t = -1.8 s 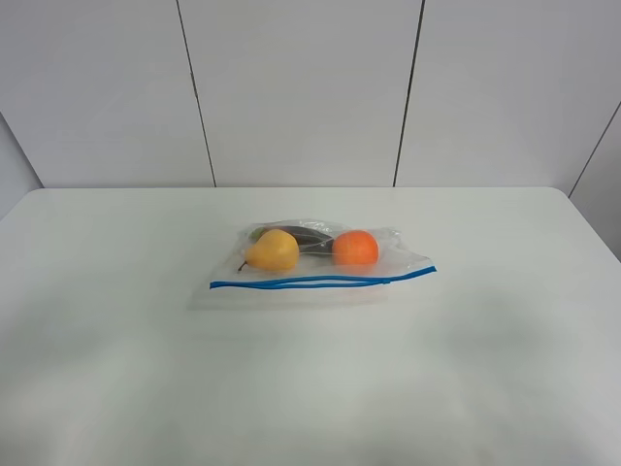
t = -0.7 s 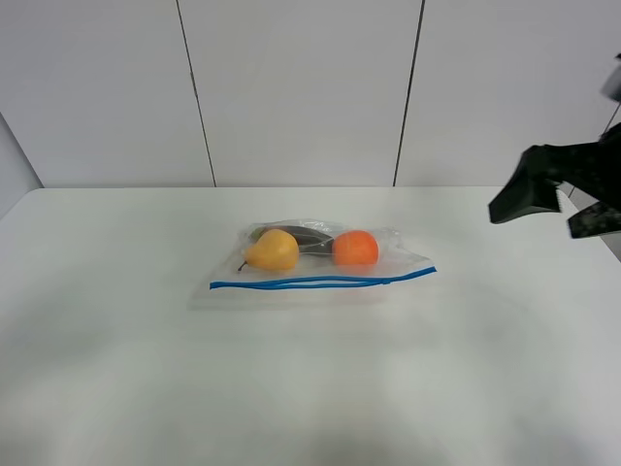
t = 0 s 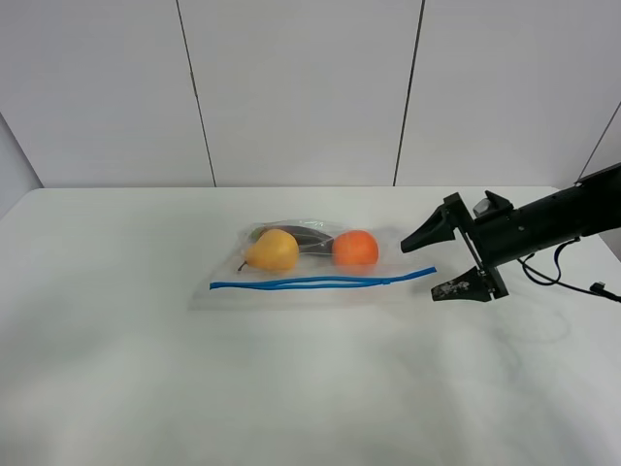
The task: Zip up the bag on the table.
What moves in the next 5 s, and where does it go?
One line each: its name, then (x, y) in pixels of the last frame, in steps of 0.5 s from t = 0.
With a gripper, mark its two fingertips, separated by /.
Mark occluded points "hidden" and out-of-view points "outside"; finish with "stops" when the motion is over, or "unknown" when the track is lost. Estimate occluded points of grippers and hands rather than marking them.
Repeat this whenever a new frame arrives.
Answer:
clear zip bag of produce with blue zipper: (318, 258) (318, 258) (319, 258) (319, 257) (319, 257) (317, 255) (312, 254) (283, 249) (278, 250) stops
right gripper: (402, 249)/(433, 296) (403, 267)/(416, 290) (408, 268)/(419, 286) (413, 269)/(422, 283) (414, 268)/(422, 278) (413, 265)/(419, 273) (407, 259)/(410, 266) (365, 243)/(368, 251) (353, 243)/(356, 251) stops

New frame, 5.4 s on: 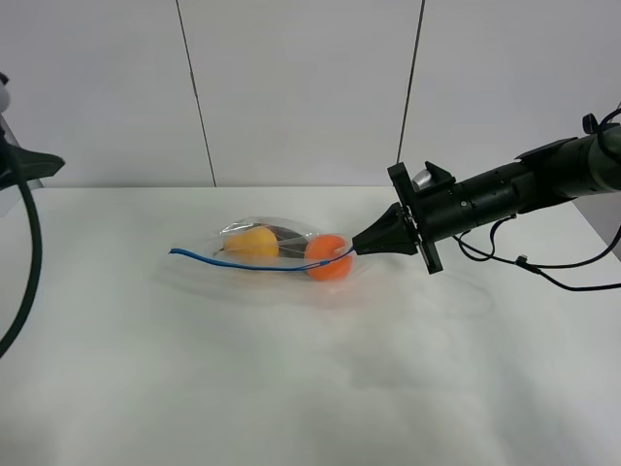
left gripper: (65, 161)/(29, 165) (195, 201)/(195, 233) (283, 236)/(304, 279) (314, 255)/(329, 283) (320, 259)/(326, 271) (319, 260)/(322, 267) (318, 260)/(320, 264) (318, 259)/(320, 262) (317, 258)/(319, 262) (313, 259)/(316, 263) (312, 259)/(314, 264)

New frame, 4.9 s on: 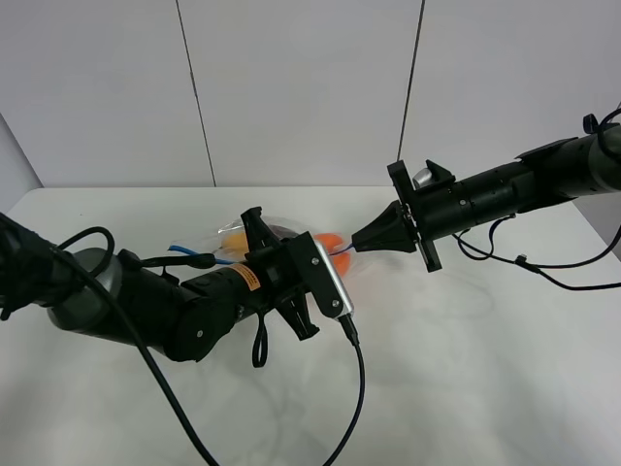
left gripper: (310, 259)/(313, 264) (315, 259)/(317, 263) (310, 255)/(311, 258) (283, 242)/(285, 245) (230, 219)/(232, 222) (193, 212)/(195, 215) (179, 210)/(181, 213) (173, 228)/(161, 230) (167, 253)/(136, 253) (161, 278)/(111, 277) (120, 299)/(72, 297)

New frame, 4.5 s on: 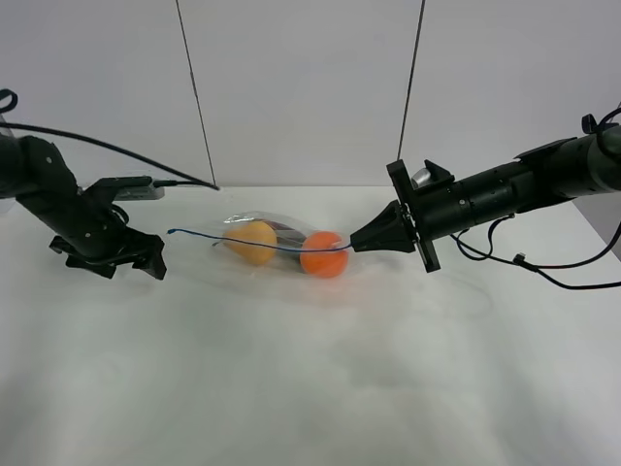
clear zip bag of produce with blue zipper: (272, 246) (272, 246) (272, 246) (272, 247) (272, 247) (272, 247) (275, 251) (279, 257) stops
left gripper: (161, 279)/(110, 278) (118, 300)/(71, 298) (75, 321)/(31, 319) (41, 338)/(0, 335) outside outside outside outside outside outside outside
right gripper: (350, 240)/(353, 249) (350, 241)/(354, 249) (350, 241)/(354, 250) (350, 242)/(354, 250) (350, 242)/(354, 250) (352, 244)/(355, 252) (374, 247)/(396, 256) (407, 251)/(458, 260) (453, 243)/(515, 240) (485, 237)/(555, 226) outside

